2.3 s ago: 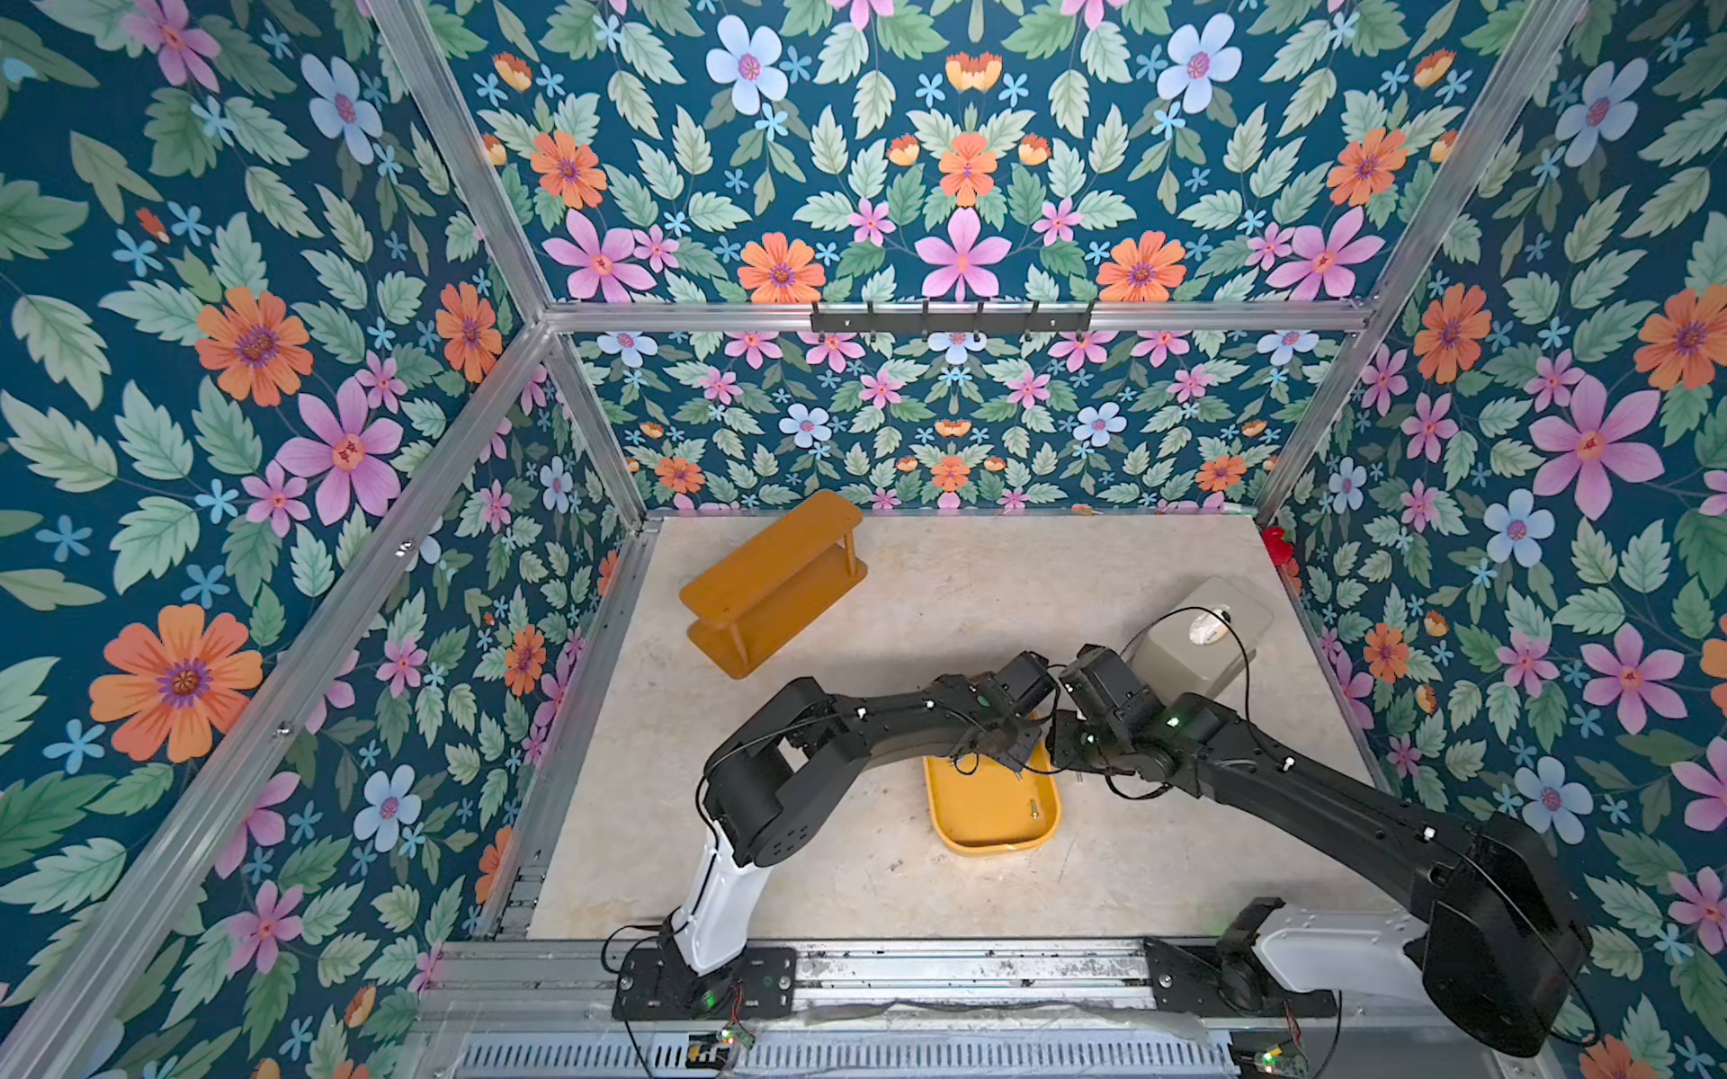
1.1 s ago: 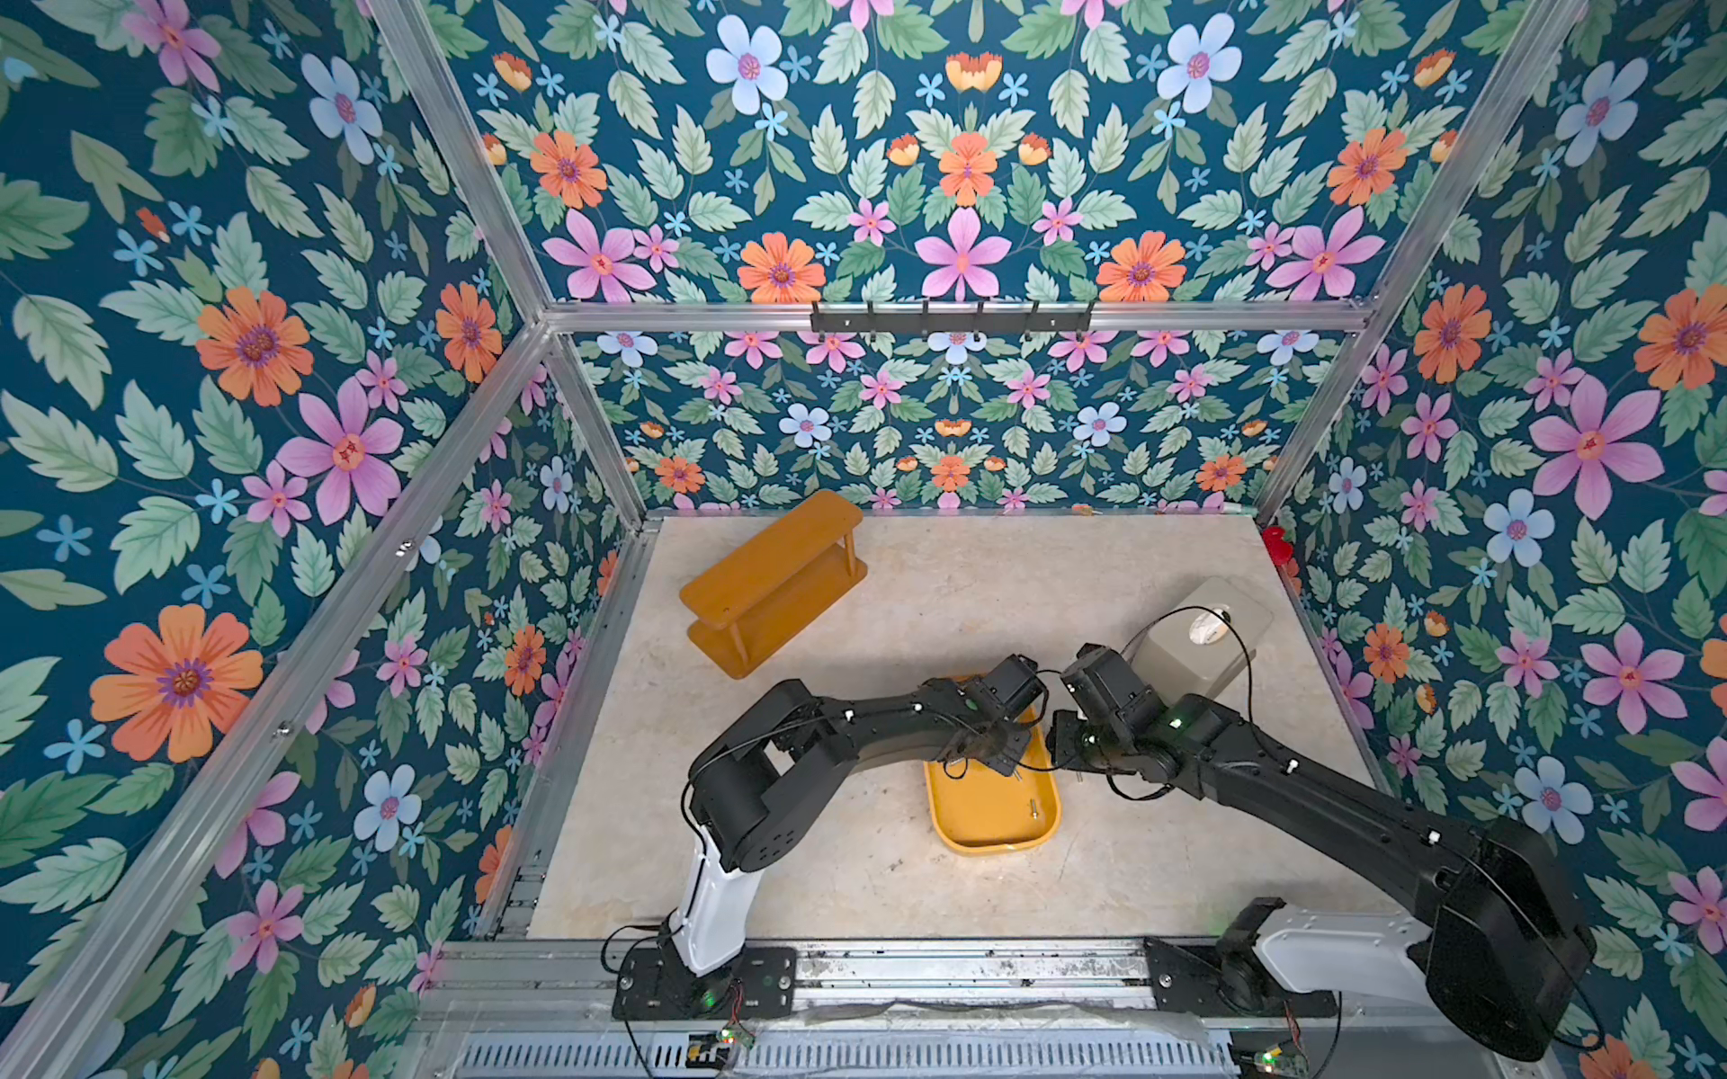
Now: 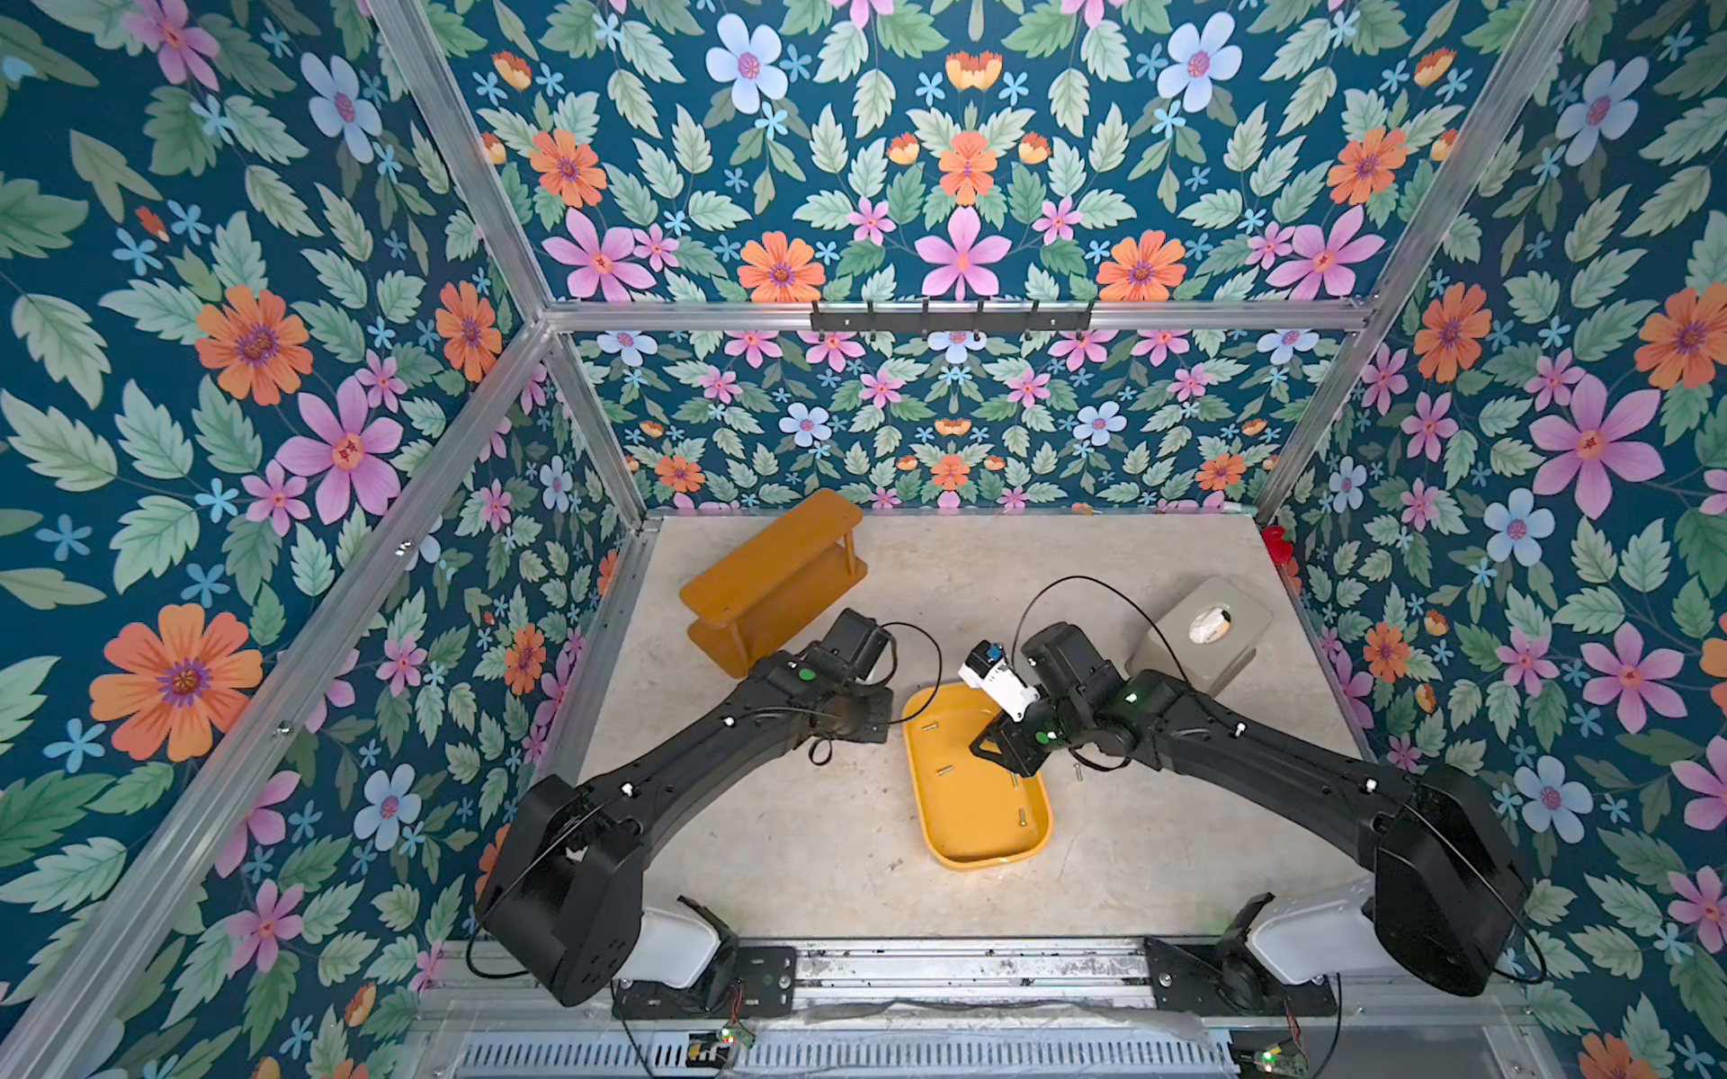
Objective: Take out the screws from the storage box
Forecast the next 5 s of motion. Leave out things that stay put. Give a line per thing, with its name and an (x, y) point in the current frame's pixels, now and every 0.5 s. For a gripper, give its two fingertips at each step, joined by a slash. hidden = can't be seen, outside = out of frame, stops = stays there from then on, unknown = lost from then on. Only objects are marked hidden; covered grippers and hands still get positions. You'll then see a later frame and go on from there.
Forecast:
left gripper: (874, 739)/(866, 731) (860, 777)/(852, 769) (858, 782)/(850, 774) (859, 779)/(851, 771) (861, 777)/(853, 769) (863, 774)/(854, 764) (875, 760)/(864, 750) (896, 739)/(885, 728) (1015, 771)/(998, 763) (1024, 789)/(1008, 781) (1029, 796)/(1015, 788)
right gripper: (988, 758)/(977, 747) (977, 776)/(962, 771) (976, 784)/(961, 782) (972, 781)/(959, 778) (962, 774)/(952, 771) (958, 771)/(950, 769) (974, 758)/(967, 754) (1015, 726)/(1009, 718) (1106, 780)/(1104, 771) (1096, 785)/(1093, 777) (1086, 783)/(1084, 775)

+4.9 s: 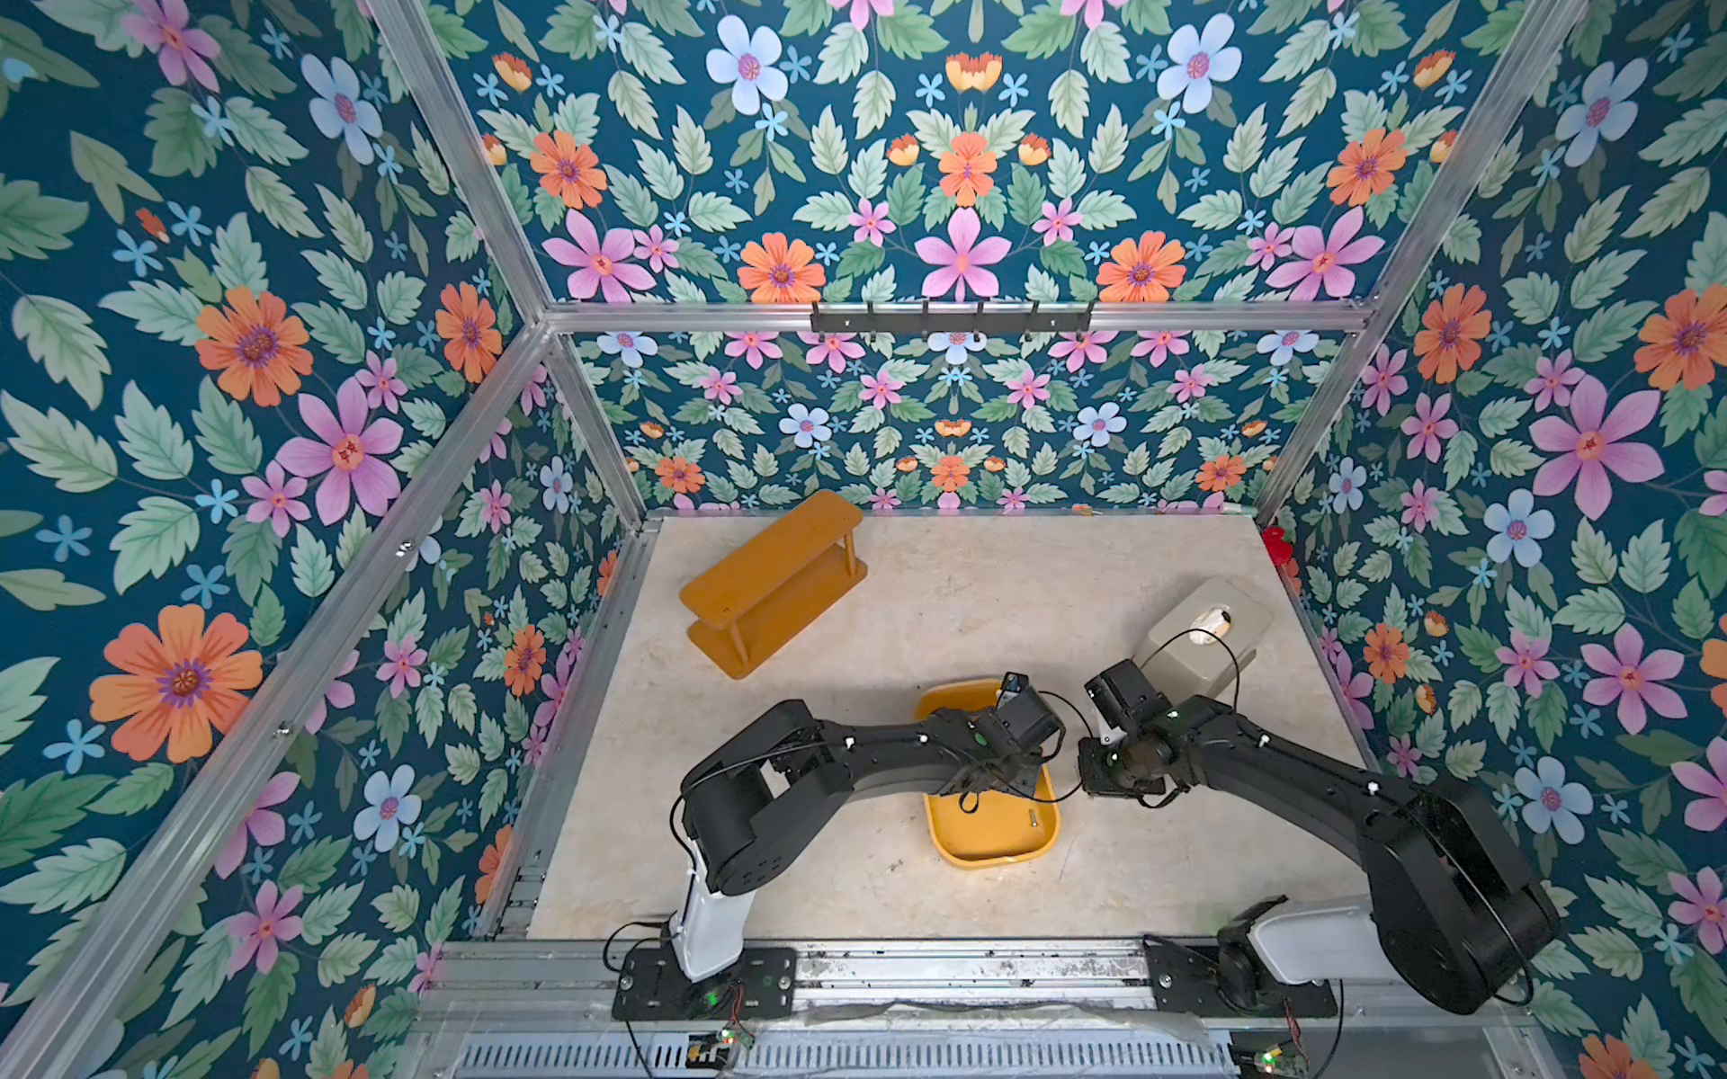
small metal screw: (1031, 817) (1031, 817) (1031, 817) hidden hidden hidden hidden hidden (998, 788) (1003, 781) (1009, 772)
left gripper: (1028, 793)/(1015, 785) (1031, 807)/(1017, 798) (1037, 805)/(1023, 797) (1039, 812)/(1027, 804) (1042, 812)/(1031, 804) (1044, 812)/(1033, 804) (1035, 815)/(1024, 807) (986, 796)/(976, 788) (915, 760)/(907, 752) (896, 757)/(888, 749) (889, 763)/(881, 755)
right gripper: (1087, 785)/(1085, 777) (1082, 774)/(1079, 766) (1079, 777)/(1076, 769) (1077, 777)/(1074, 769) (1077, 777)/(1074, 768) (1079, 777)/(1076, 765) (1079, 777)/(1077, 763) (1056, 769)/(1052, 755) (1017, 755)/(1012, 742) (993, 753)/(986, 739) (973, 753)/(964, 739)

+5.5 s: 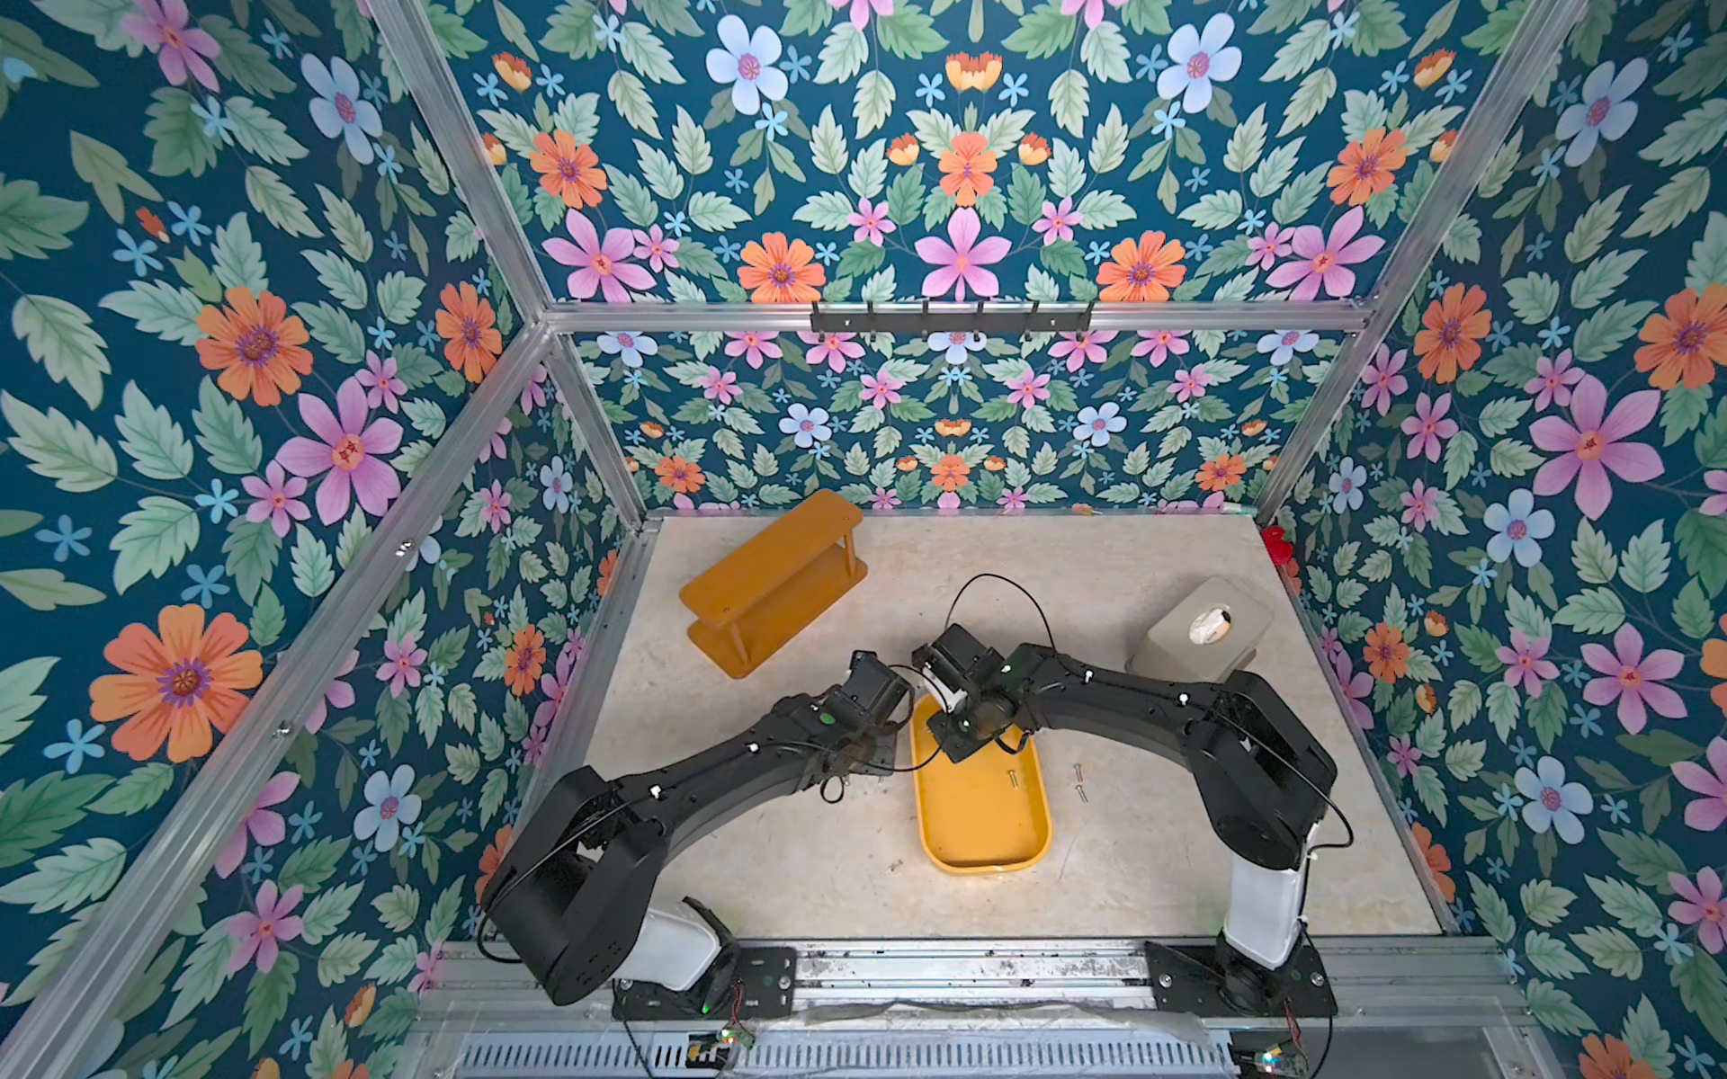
left gripper: (882, 769)/(874, 761) (878, 769)/(870, 761) (877, 771)/(869, 763) (879, 771)/(871, 763) (882, 771)/(874, 763) (882, 771)/(874, 763) (882, 771)/(874, 763) (888, 755)/(877, 745) (958, 769)/(944, 758) (1013, 790)/(1000, 782) (1021, 798)/(1009, 790)
right gripper: (953, 753)/(942, 739) (944, 750)/(933, 739) (942, 750)/(931, 739) (942, 748)/(931, 737) (944, 747)/(936, 739) (942, 747)/(934, 739) (942, 747)/(934, 739) (958, 745)/(950, 736) (1077, 774)/(1074, 766) (1083, 804)/(1080, 796) (1074, 800)/(1071, 791)

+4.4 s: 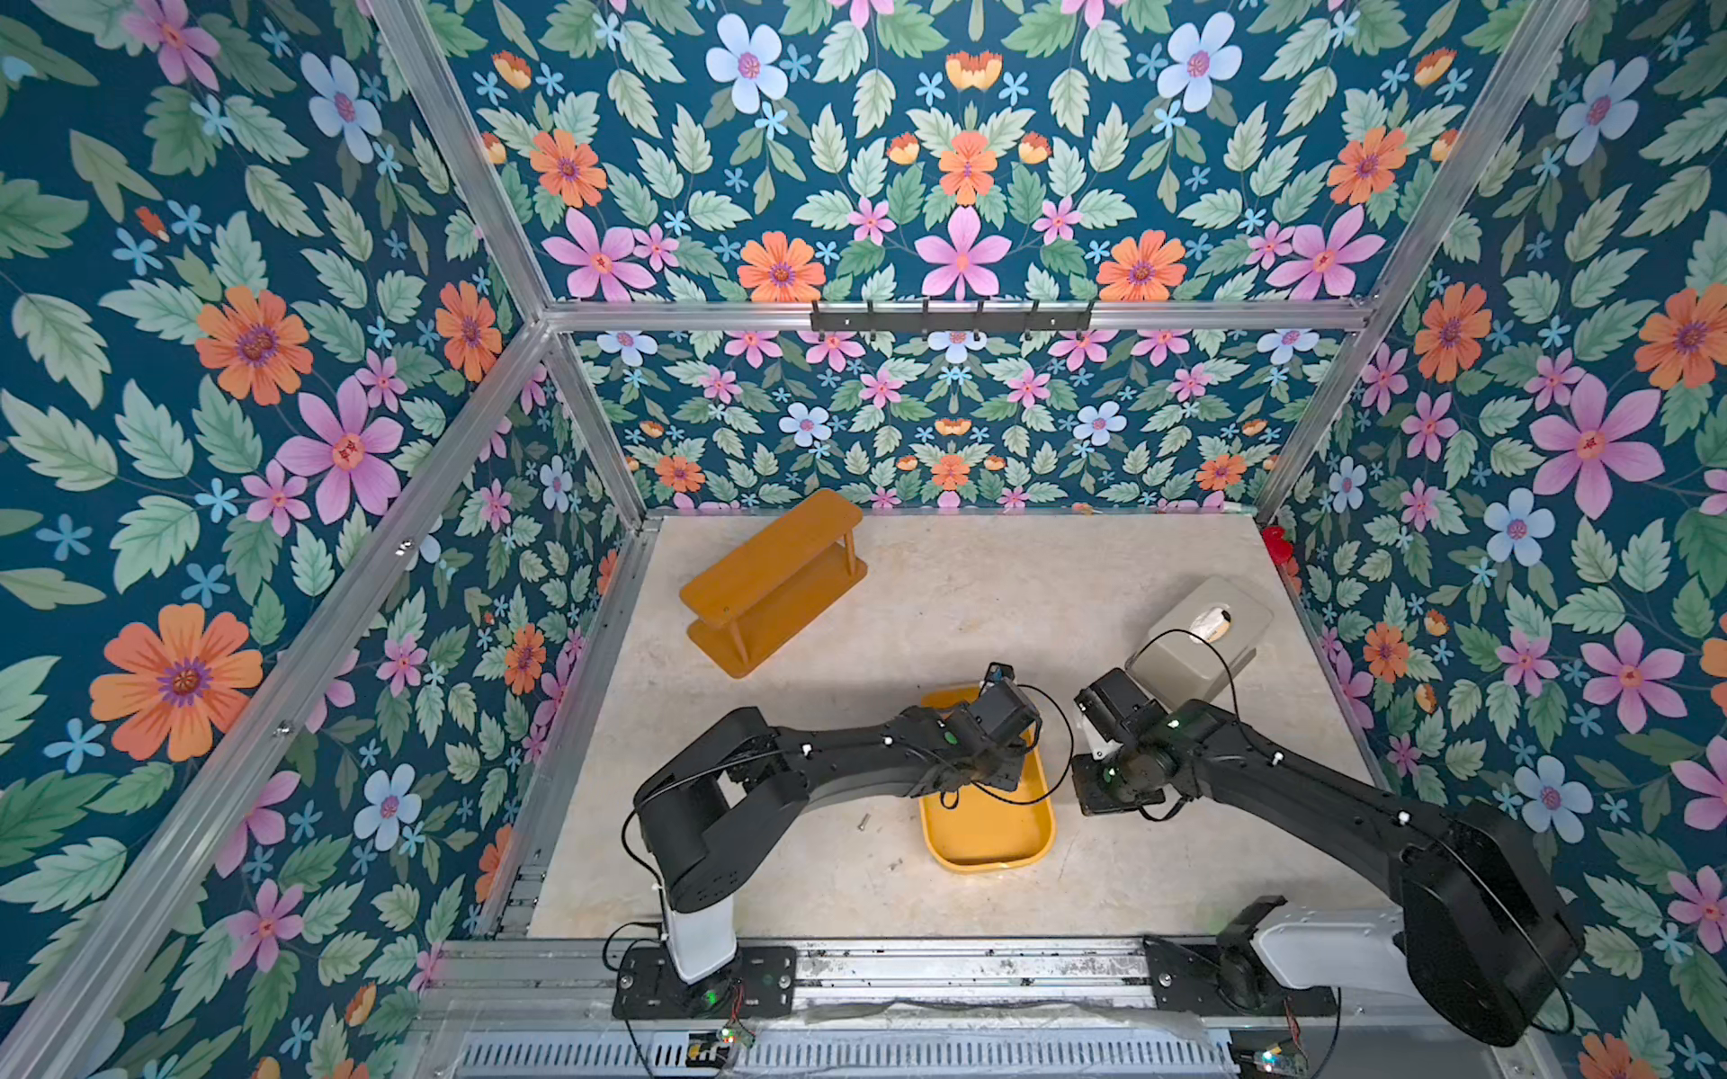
left gripper: (1012, 788)/(998, 780) (1020, 798)/(1006, 790) (1027, 796)/(1017, 789) (1036, 799)/(1027, 793) (1042, 801)/(1033, 796) (1029, 793)/(1020, 788) (946, 767)/(937, 761) (889, 774)/(881, 769) (882, 799)/(872, 792) (887, 795)/(874, 784) (832, 700)/(803, 694)
right gripper: (1085, 804)/(1082, 796) (1074, 804)/(1071, 796) (1074, 789)/(1069, 776) (1076, 785)/(1072, 771) (1079, 784)/(1077, 770) (1080, 780)/(1078, 767) (1078, 774)/(1075, 760) (1081, 766)/(1078, 753) (1085, 761)/(1082, 747) (1087, 750)/(1082, 734) (1137, 700)/(1130, 673)

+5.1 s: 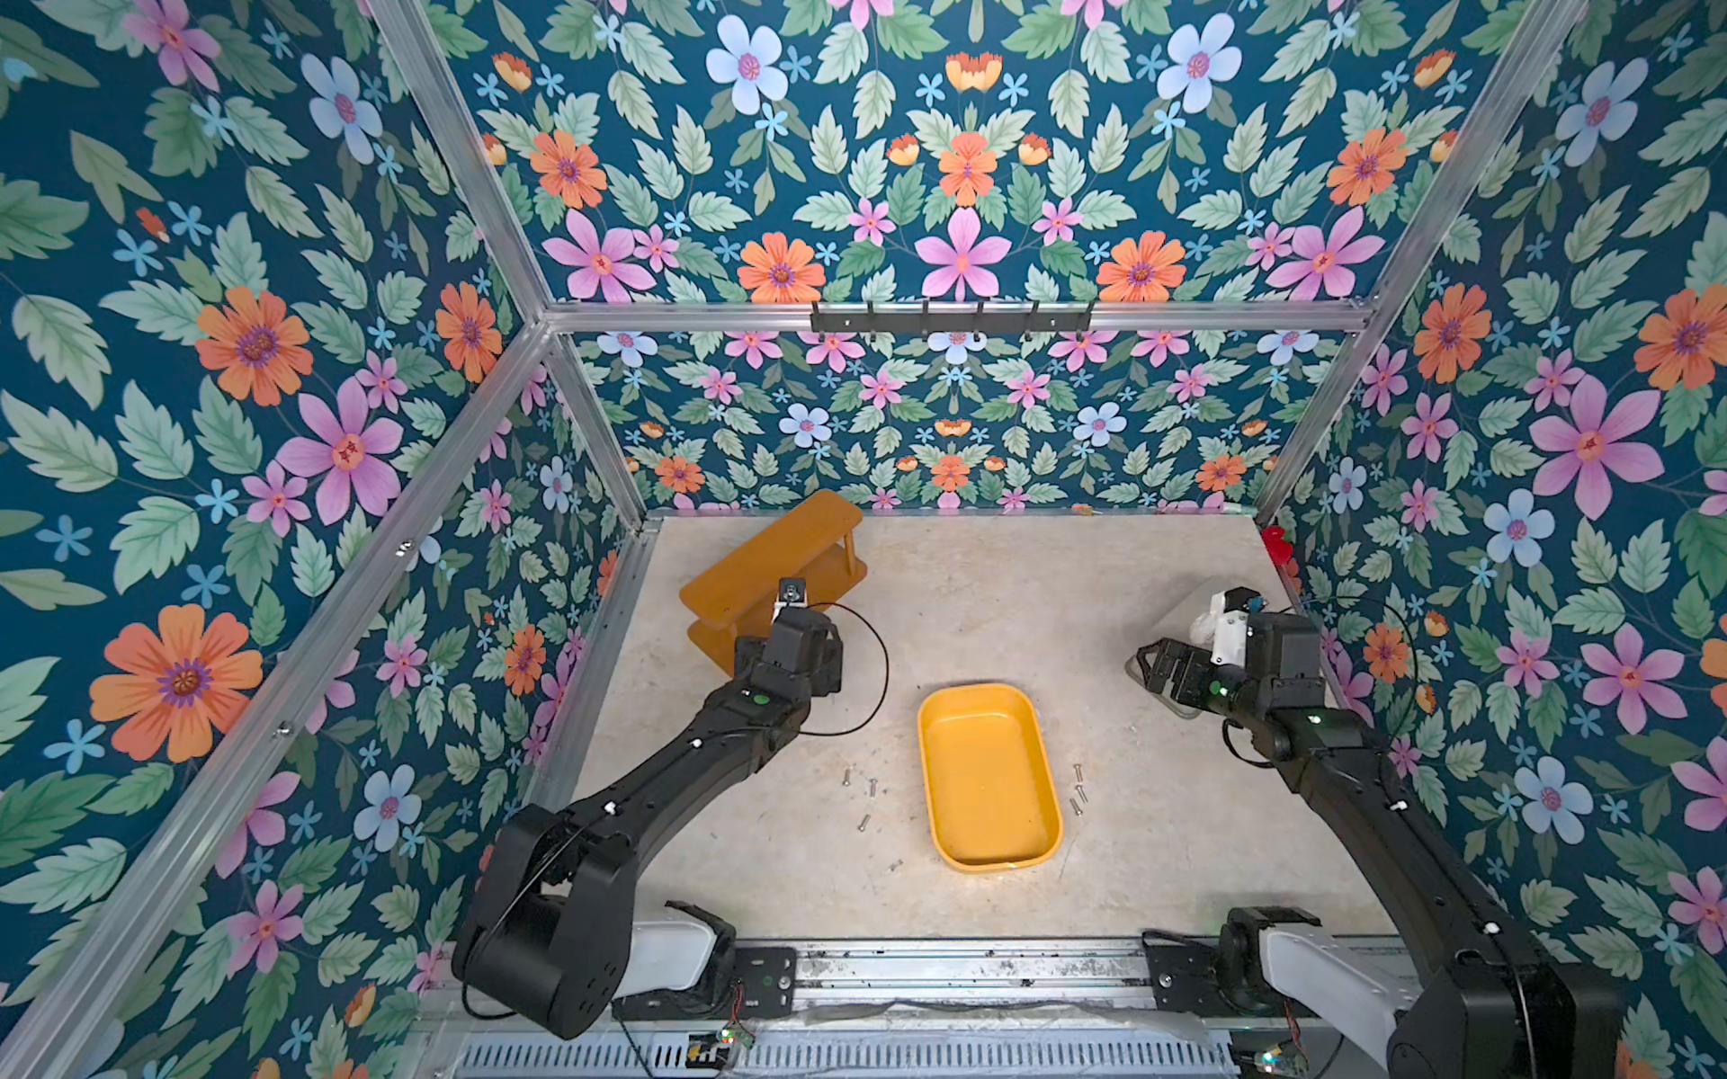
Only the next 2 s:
left gripper: (818, 677)/(785, 672) (772, 674)/(712, 674) (765, 664)/(694, 665) (758, 668)/(684, 674) (750, 672)/(675, 682)
right gripper: (1149, 688)/(1141, 658) (1185, 715)/(1168, 682) stops

